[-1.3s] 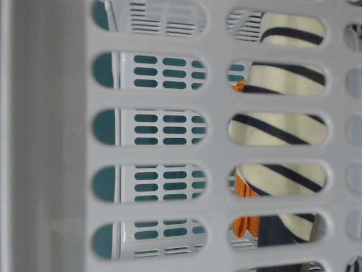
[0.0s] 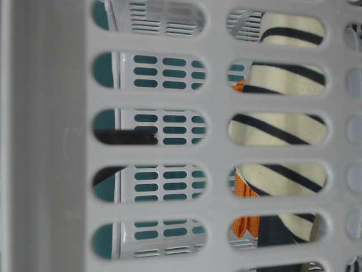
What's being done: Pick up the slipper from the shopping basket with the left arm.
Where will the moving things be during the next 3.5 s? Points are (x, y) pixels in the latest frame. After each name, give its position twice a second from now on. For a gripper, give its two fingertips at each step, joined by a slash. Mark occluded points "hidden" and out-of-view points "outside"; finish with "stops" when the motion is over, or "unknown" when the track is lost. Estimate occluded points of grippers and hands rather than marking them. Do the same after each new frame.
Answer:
cream and navy striped slipper: (284, 139) (287, 139) (282, 139) (268, 137) hidden hidden hidden hidden
black robot gripper: (157, 138)/(154, 141) (242, 133)/(238, 134) (299, 137)/(293, 135) (270, 129)/(265, 130) outside outside outside outside

